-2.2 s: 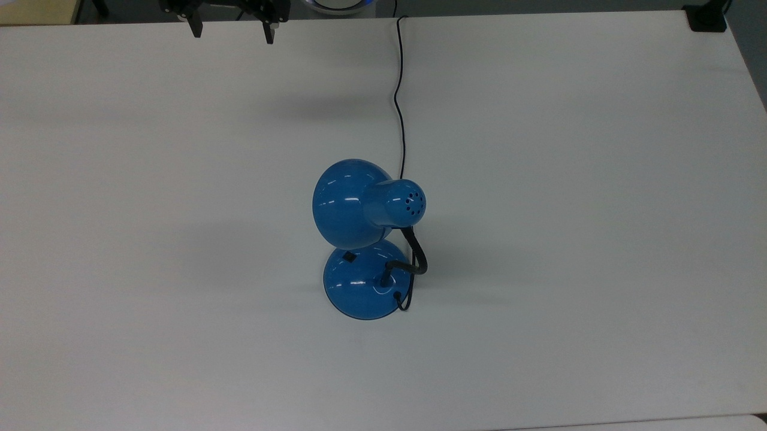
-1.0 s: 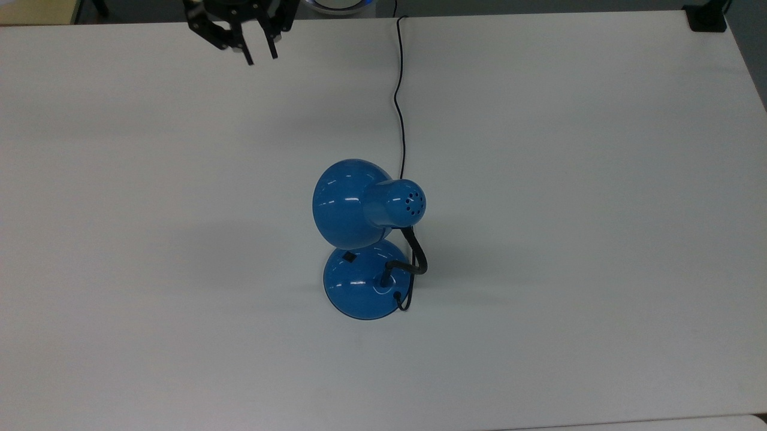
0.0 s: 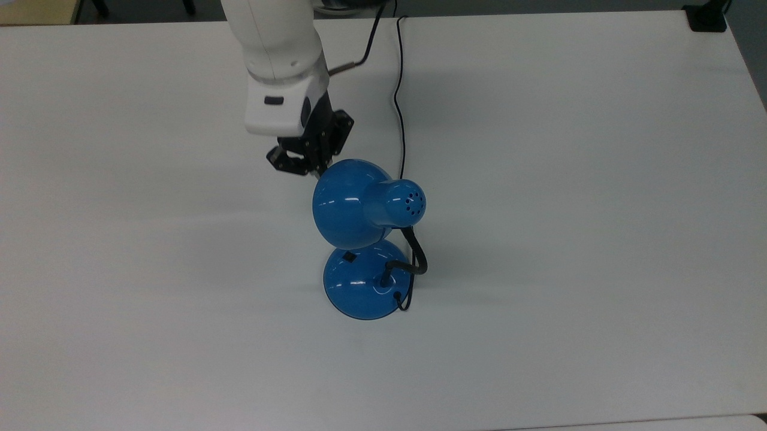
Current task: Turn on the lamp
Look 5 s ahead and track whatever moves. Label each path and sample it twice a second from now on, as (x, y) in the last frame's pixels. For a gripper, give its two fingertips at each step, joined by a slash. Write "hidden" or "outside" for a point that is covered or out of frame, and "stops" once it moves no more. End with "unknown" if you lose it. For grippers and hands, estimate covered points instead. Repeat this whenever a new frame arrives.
gripper: (320, 180)/(321, 180) (338, 232)/(338, 232) (338, 249)/(338, 248) (320, 245)/(321, 245) (324, 255)/(324, 255) (328, 260)/(328, 259) (332, 260)/(333, 260) (352, 262)/(352, 262) stops

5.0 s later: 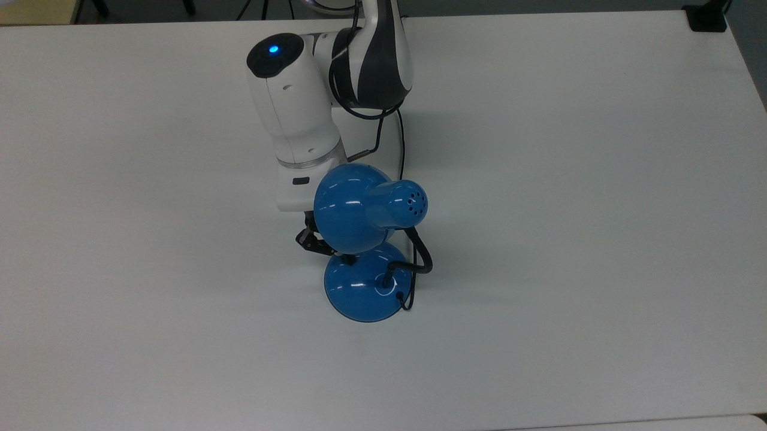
blue desk lamp: (370, 241) (373, 241) (376, 241) (384, 245) (386, 245) stops
gripper: (346, 263)/(346, 263) (350, 263)/(350, 263) (350, 263)/(351, 263) (358, 268)/(358, 268) (360, 268)/(360, 268) (360, 268)/(360, 268) (368, 273)/(369, 273) (370, 276)/(371, 276) (378, 272)/(379, 271) (350, 213)/(351, 213) (261, 89)/(295, 88)

